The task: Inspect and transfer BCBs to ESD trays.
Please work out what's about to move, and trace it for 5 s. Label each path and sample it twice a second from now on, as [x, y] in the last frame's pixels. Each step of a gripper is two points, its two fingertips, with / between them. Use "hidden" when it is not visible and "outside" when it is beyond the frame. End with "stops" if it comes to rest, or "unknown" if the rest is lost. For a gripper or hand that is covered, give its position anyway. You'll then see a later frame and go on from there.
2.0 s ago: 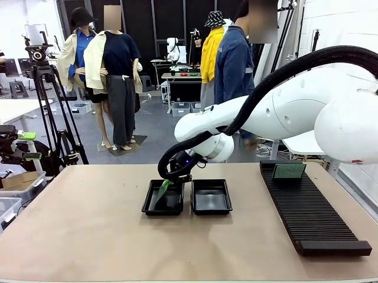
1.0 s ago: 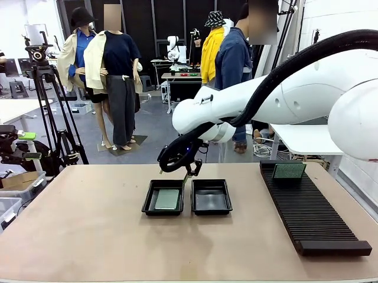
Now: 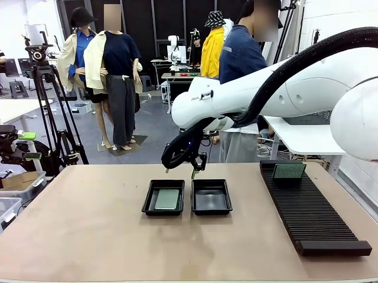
robot's left gripper: [35, 138]/[40, 155] [35, 138]/[40, 155] [35, 138]/[40, 155] [35, 138]/[40, 155] [55, 138]/[56, 154] [87, 147]/[81, 161] [114, 155]/[101, 167] [137, 163]/[119, 171] [143, 174]/[122, 179] [151, 182]/[129, 183] [154, 194]/[130, 196]
robot's right gripper: [191, 178]/[168, 172] [191, 178]/[168, 172] [191, 178]/[168, 172] [191, 178]/[168, 172] [201, 167]/[178, 159] [232, 160]/[210, 150] [260, 159]/[240, 144] [284, 165]/[271, 147] [299, 168]/[292, 147] [301, 169]/[298, 147] [301, 168]/[299, 146]

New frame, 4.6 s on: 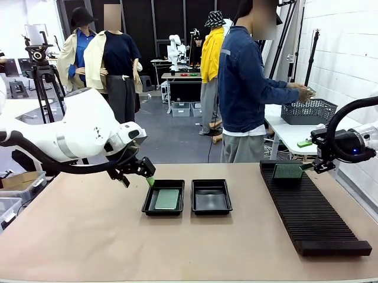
green circuit board: [167, 199] [167, 199] [167, 199] [167, 199] [167, 199] [167, 199] [167, 199] [166, 199] [162, 198] [152, 197] [133, 197]
black plastic tray: [164, 198] [164, 198] [164, 198] [164, 198] [164, 198] [164, 198] [164, 198] [163, 198] [159, 196] [149, 195] [128, 194]
robot's left gripper: [152, 184]/[129, 185] [155, 196]/[131, 198] [159, 198]/[136, 199] [162, 195]/[140, 198] [157, 196]/[144, 197] [151, 198]/[149, 199] [150, 199]/[149, 199] [150, 199]/[149, 199] [146, 196]/[146, 196] [135, 194]/[135, 194] [118, 190]/[117, 190]

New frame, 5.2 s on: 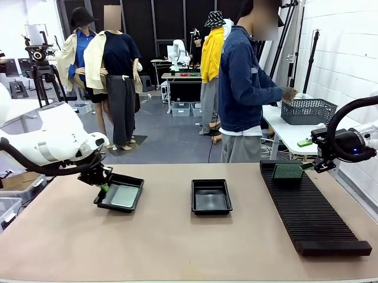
green circuit board: [125, 196] [102, 197] [86, 197] [72, 195] [68, 196] stops
black plastic tray: [119, 193] [96, 194] [80, 194] [66, 192] [62, 194] stops
robot's left gripper: [107, 190]/[107, 190] [82, 192]/[82, 192] [65, 191]/[64, 192] [51, 189]/[50, 190] [47, 191]/[47, 192] [46, 193]/[45, 193] [49, 185]/[39, 188] [51, 173]/[31, 178] [54, 168]/[32, 174] stops

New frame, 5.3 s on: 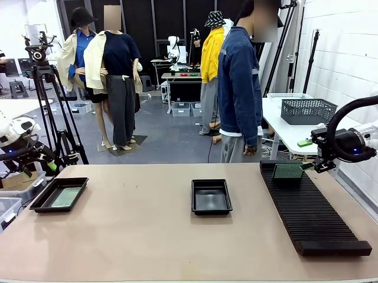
robot's left gripper: [53, 168]/[31, 175] [55, 168]/[33, 175] [45, 154]/[27, 168] [33, 143]/[22, 163] [26, 142]/[20, 164] [21, 140]/[19, 162] stops
robot's right gripper: [301, 169]/[299, 146] [301, 169]/[299, 146] [301, 169]/[299, 147] [301, 169]/[299, 146] [301, 169]/[299, 146] [301, 168]/[299, 146] [304, 163]/[297, 146] [292, 151]/[284, 145] [287, 143]/[284, 148] [290, 143]/[292, 154] [290, 152]/[296, 163]

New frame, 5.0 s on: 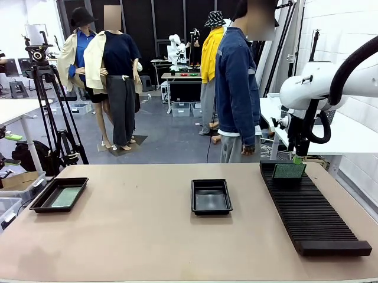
green circuit board: [289, 171] [289, 171] [289, 171] [289, 171] [289, 171] [289, 171] [289, 170] [290, 165] [291, 157] [291, 151] [290, 149]
robot's right gripper: [290, 152]/[296, 163] [290, 157]/[296, 169] [290, 164]/[295, 176] [290, 164]/[295, 176] [290, 165]/[294, 174] [291, 168]/[292, 170] [291, 167]/[291, 168] [291, 166]/[291, 166] [294, 154]/[294, 154] [292, 147]/[293, 147] [292, 146]/[292, 146]

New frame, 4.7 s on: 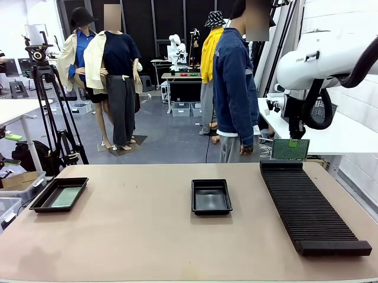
green circuit board: [290, 149] [287, 151] [272, 156] [255, 160] [237, 157] [228, 160] [218, 172] [211, 178] [207, 185] [206, 188] [205, 188]
robot's right gripper: [292, 146]/[292, 146] [289, 148]/[289, 148] [274, 153]/[274, 154] [255, 156]/[255, 156] [239, 154]/[238, 154] [231, 156]/[231, 156] [219, 168]/[218, 168] [214, 175]/[213, 175] [209, 181]/[209, 181] [207, 184]/[207, 184] [207, 185]/[207, 184]

